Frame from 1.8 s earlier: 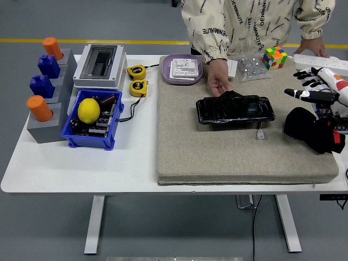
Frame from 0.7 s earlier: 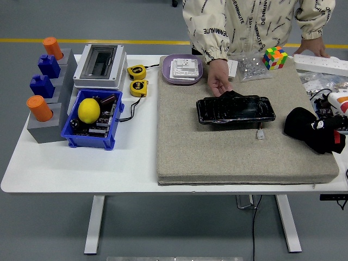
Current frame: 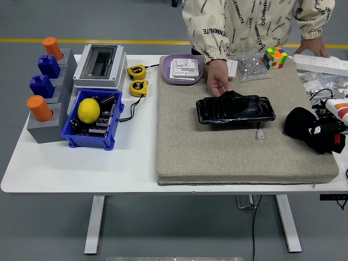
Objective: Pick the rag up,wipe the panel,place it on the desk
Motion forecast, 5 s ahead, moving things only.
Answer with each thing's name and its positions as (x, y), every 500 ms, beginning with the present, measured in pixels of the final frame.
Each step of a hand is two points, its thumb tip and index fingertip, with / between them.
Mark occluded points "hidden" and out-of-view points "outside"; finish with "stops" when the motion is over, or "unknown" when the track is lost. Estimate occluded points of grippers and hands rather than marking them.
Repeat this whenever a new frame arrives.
black rag with red stripe: (314, 130) (314, 130) (314, 129) (314, 129) (314, 130) (314, 131) (314, 132) (315, 132) (315, 132) (317, 129) (316, 120)
robot hand: (309, 131)/(312, 107) (305, 134)/(309, 109) (301, 134)/(306, 110) (301, 133)/(304, 110) (301, 134)/(304, 112) (302, 134)/(306, 114) (303, 136)/(308, 116) (303, 136)/(308, 116) (304, 135)/(309, 116) (307, 133)/(310, 114) (308, 124)/(309, 106)

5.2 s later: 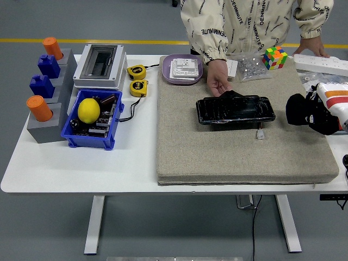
black rag with red stripe: (314, 113) (299, 105) (283, 104) (263, 105) (241, 107) (219, 110) (207, 114) (210, 112) (224, 110) (243, 108) (264, 109)
robot hand: (306, 118)/(307, 99) (292, 111)/(291, 94) (277, 111)/(275, 93) (259, 112)/(255, 94) (238, 114)/(232, 96) (214, 118)/(207, 100) (202, 122)/(193, 104) (205, 120)/(197, 102) (219, 117)/(211, 100) (237, 116)/(231, 98) (259, 116)/(254, 98)

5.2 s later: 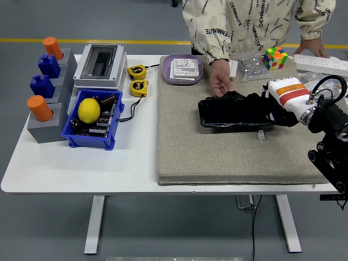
black rag with red stripe: (272, 110) (283, 112) (289, 112) (292, 110) (292, 108) (293, 108) (294, 108) (295, 108) (294, 106) (281, 105) (262, 106)
glossy black panel: (237, 111) (238, 111) (238, 111) (237, 111) (241, 112) (247, 113) stops
robot hand: (268, 116)/(263, 98) (278, 118)/(274, 100) (284, 118)/(280, 99) (287, 116)/(283, 97) (289, 114)/(284, 96) (289, 114)/(284, 95) (290, 114)/(286, 95) (292, 114)/(288, 96) (290, 112)/(286, 94) (277, 111)/(273, 94) (258, 112)/(252, 94)
left hand of person in jacket: (233, 90)/(226, 96) (234, 90)/(227, 96) (234, 90)/(227, 96) (233, 91)/(226, 96) (235, 91)/(229, 97) (241, 93)/(234, 98) stops
left hand of person in T-shirt (bracelet): outside outside (74, 1)/(66, 4) (160, 63)/(157, 75) (206, 102)/(200, 112) (216, 108)/(208, 116) (207, 107)/(204, 114) (194, 105)/(197, 111) (102, 34)/(105, 34) (63, 2)/(57, 1) outside

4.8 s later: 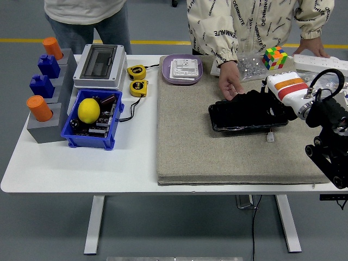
black rag with red stripe: (271, 105) (248, 108) (228, 110) (216, 113) (228, 111) (250, 109) (281, 110) (302, 111) (291, 111) (256, 108) (233, 108)
robot hand: (268, 111)/(262, 94) (245, 113)/(238, 95) (225, 116)/(217, 98) (213, 120)/(204, 102) (225, 118)/(217, 100) (248, 115)/(240, 97) (278, 117)/(272, 98) (301, 119)/(294, 100) (290, 117)/(282, 99) (260, 113)/(250, 96) (234, 112)/(222, 96)
left hand of person in T-shirt (bracelet): outside (39, 15)/(37, 30) (18, 34)/(16, 39) (16, 27)/(15, 33) outside outside outside outside outside outside outside
right hand of person in T-shirt: outside (121, 12)/(126, 17) (113, 10)/(117, 16) outside (71, 5)/(75, 9) (31, 2)/(35, 1) outside outside outside outside outside

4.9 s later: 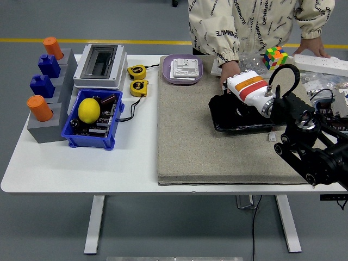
black rag with red stripe: (236, 108) (223, 109) (225, 109) (257, 105) (297, 105) (308, 105) (297, 107) (273, 107) (249, 109) (227, 111) (219, 115)
robot hand: (237, 111)/(225, 96) (223, 112)/(212, 96) (225, 113)/(214, 96) (258, 110)/(249, 93) (297, 110)/(289, 92) (308, 110)/(301, 93) (297, 111)/(289, 95) (278, 112)/(268, 96) (254, 112)/(242, 97) (228, 114)/(214, 100) (220, 118)/(206, 105)

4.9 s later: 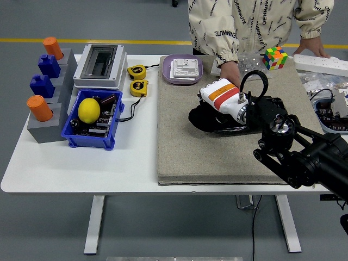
black rag with red stripe: (215, 116) (232, 112) (252, 109) (281, 108) (306, 110) (318, 115) (320, 120) (318, 128) (316, 133) (314, 139) (312, 141)
robot hand: (216, 119)/(202, 105) (234, 116)/(222, 102) (254, 113)/(244, 98) (282, 112)/(271, 97) (308, 114)/(298, 98) (320, 120)/(311, 102) (321, 124)/(313, 105) (314, 129)/(309, 109) (308, 126)/(307, 105) (304, 120)/(306, 99) (307, 115)/(314, 90)
right hand of person in jacket: (294, 54)/(319, 57) (294, 54)/(319, 57) (294, 54)/(320, 57) (294, 54)/(319, 57) (294, 54)/(319, 57) (294, 54)/(319, 57) (294, 54)/(319, 57) (294, 54)/(319, 57) (293, 54)/(319, 57) (293, 54)/(319, 57) (305, 45)/(324, 48)

